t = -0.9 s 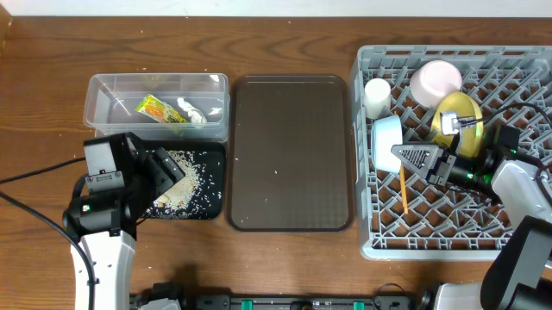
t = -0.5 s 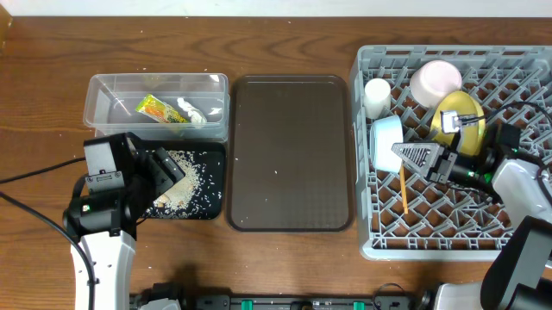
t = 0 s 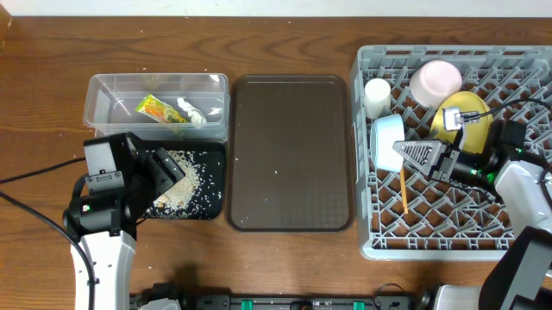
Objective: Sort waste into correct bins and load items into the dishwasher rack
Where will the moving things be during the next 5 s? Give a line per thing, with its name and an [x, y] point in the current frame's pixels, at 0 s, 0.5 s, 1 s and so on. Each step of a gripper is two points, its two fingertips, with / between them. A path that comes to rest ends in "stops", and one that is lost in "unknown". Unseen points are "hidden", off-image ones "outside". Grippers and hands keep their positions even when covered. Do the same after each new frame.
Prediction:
light blue bowl: [388, 143] [381, 146] [397, 138] [418, 140] [429, 152] [424, 158] stops
yellow plate: [461, 125] [460, 124] [461, 126] [461, 128] [462, 129] [463, 135] stops
robot's right gripper: [394, 145]/[394, 145] [386, 149]/[386, 149] [399, 150]/[399, 150] [413, 156]/[415, 157] [445, 163]/[461, 169] [417, 167]/[435, 167] [370, 177]/[411, 164] [370, 177]/[412, 164] [395, 161]/[448, 145] [413, 181]/[473, 166] [396, 174]/[448, 162]

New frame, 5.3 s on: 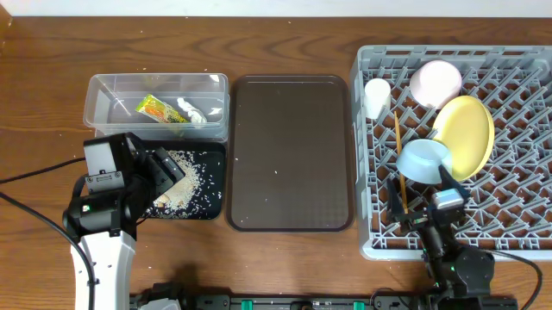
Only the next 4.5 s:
robot's left gripper: [139, 188]/[172, 163] [139, 188]/[172, 163] [139, 188]/[172, 163] [140, 184]/[177, 162] [144, 221]/[182, 209] [147, 171]/[184, 167] [163, 178]/[197, 172] [155, 178]/[195, 174] stops

